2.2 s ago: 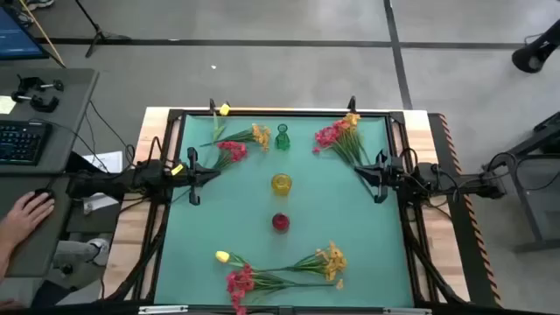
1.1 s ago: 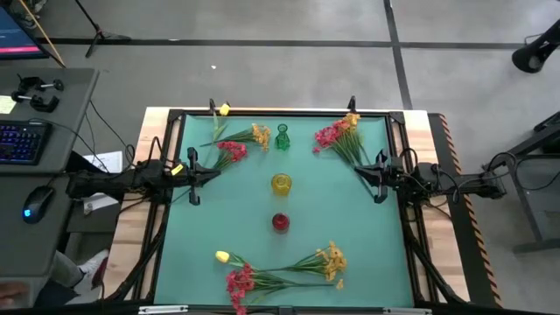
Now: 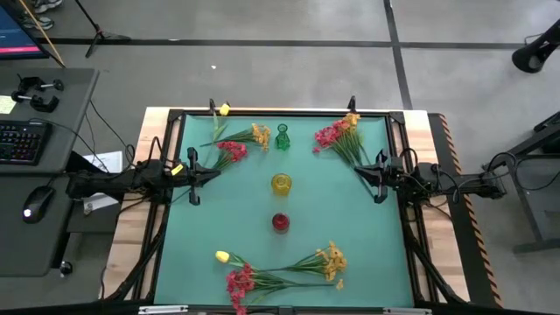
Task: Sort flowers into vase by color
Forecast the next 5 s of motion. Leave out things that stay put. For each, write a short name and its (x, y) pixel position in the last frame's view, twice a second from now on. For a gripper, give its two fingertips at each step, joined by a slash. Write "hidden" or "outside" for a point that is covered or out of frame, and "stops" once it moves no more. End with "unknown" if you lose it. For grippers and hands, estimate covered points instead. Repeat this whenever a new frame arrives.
robot's left gripper: (221, 173)/(221, 173) (221, 173)/(221, 173) (221, 173)/(221, 173) (221, 173)/(221, 173) (221, 173)/(221, 173) (221, 172)/(221, 172) (221, 161)/(221, 161) (214, 169)/(218, 173) (209, 169)/(215, 175) (210, 170)/(216, 176) (216, 162)/(218, 164)

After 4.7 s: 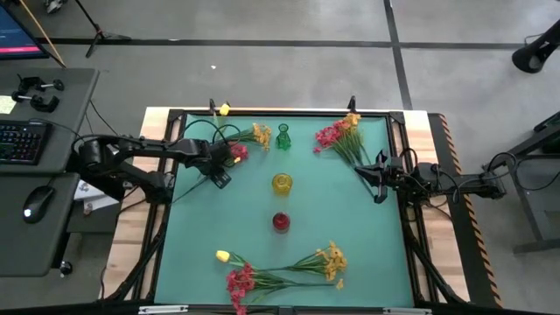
pink flower bunch: (225, 160) (230, 152) (250, 116) (270, 81) (279, 81) (288, 91) (297, 101) (300, 97) stops
robot's left gripper: (211, 170)/(217, 176) (218, 160)/(218, 161) (248, 118)/(248, 118) (270, 94)/(270, 94) (275, 90)/(275, 90) (282, 100)/(282, 101) (283, 114)/(287, 121) (261, 124)/(266, 132) (250, 157)/(251, 166) (246, 155)/(245, 166) (244, 150)/(244, 161)
robot's right gripper: (354, 168)/(354, 168) (354, 169)/(354, 169) (354, 169)/(354, 169) (353, 169)/(353, 169) (353, 169)/(353, 169) (353, 170)/(353, 170) (353, 170)/(353, 170) (353, 170)/(353, 170) (353, 170)/(353, 170) (356, 165)/(356, 165) (332, 157)/(332, 157)

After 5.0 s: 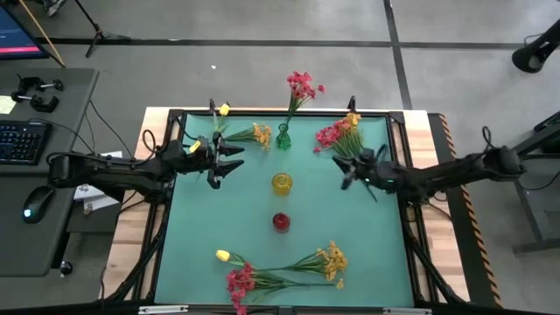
pink flower bunch: (339, 147) (339, 147) (339, 147) (340, 147) (341, 146) (341, 146) (341, 147) (339, 148) (337, 149) (335, 150) (316, 139)
robot's right gripper: (332, 157)/(332, 157) (339, 173)/(343, 169) (344, 170)/(350, 167) (348, 171)/(353, 168) (351, 170)/(356, 166) (350, 168)/(355, 163) (355, 168)/(360, 164) (352, 167)/(357, 163) (353, 169)/(357, 166) (356, 173)/(356, 172) (325, 166)/(325, 166)

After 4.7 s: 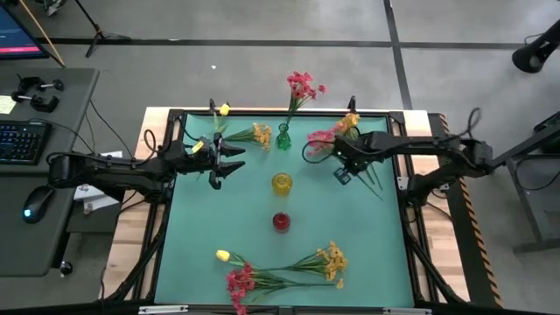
pink flower bunch: (334, 151) (305, 131) (275, 111) (252, 93) (256, 83) (255, 84) (260, 85) (265, 97) (268, 103) stops
robot's left gripper: (245, 151)/(245, 162) (242, 153)/(240, 163) (220, 171)/(212, 184) (222, 173)/(214, 186) stops
robot's right gripper: (348, 168)/(348, 168) (309, 178)/(309, 178) (272, 139)/(272, 139) (269, 107)/(269, 107) (272, 102)/(272, 102) (270, 107)/(270, 107) (273, 107)/(274, 106) (273, 120)/(280, 112) (287, 142)/(295, 130) (297, 200)/(300, 188) (290, 277)/(291, 265)

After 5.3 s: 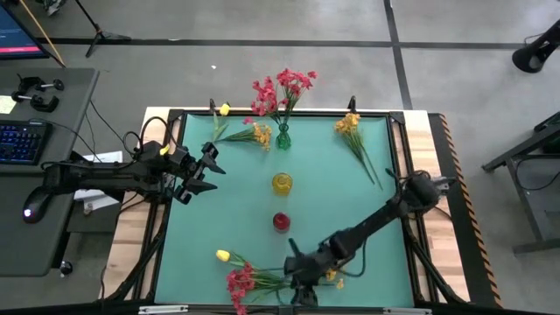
pink flower bunch: (258, 285) (258, 285) (258, 285) (258, 285) (258, 286) (256, 270) (254, 253) (268, 209) (292, 142) (285, 96) (279, 82)
robot's right gripper: (291, 302)/(291, 289) (299, 291)/(299, 276) (300, 293)/(300, 278) (298, 292)/(298, 279) (298, 286)/(298, 285) (294, 281)/(294, 281) (294, 256)/(294, 256) (312, 222)/(312, 222) (299, 164)/(299, 164) (288, 120)/(288, 120) (282, 108)/(282, 108)

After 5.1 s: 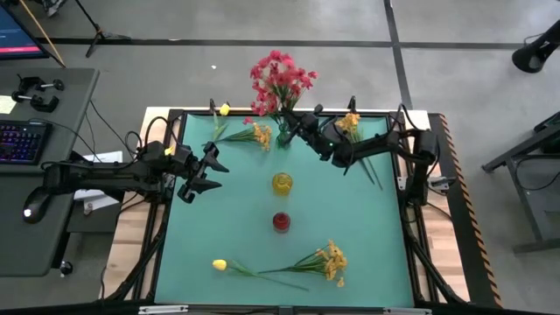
pink flower bunch: (279, 80) (283, 74) (276, 83) (286, 96) (285, 110) (288, 113) (292, 116) stops
robot's right gripper: (283, 108)/(283, 108) (284, 107)/(284, 107) (281, 112)/(281, 112) (281, 117)/(286, 113) (279, 125)/(290, 117) (294, 134)/(303, 124) (320, 167)/(328, 157) (351, 163)/(361, 155) (359, 171)/(370, 164) (355, 163)/(363, 159) (356, 162)/(361, 161)

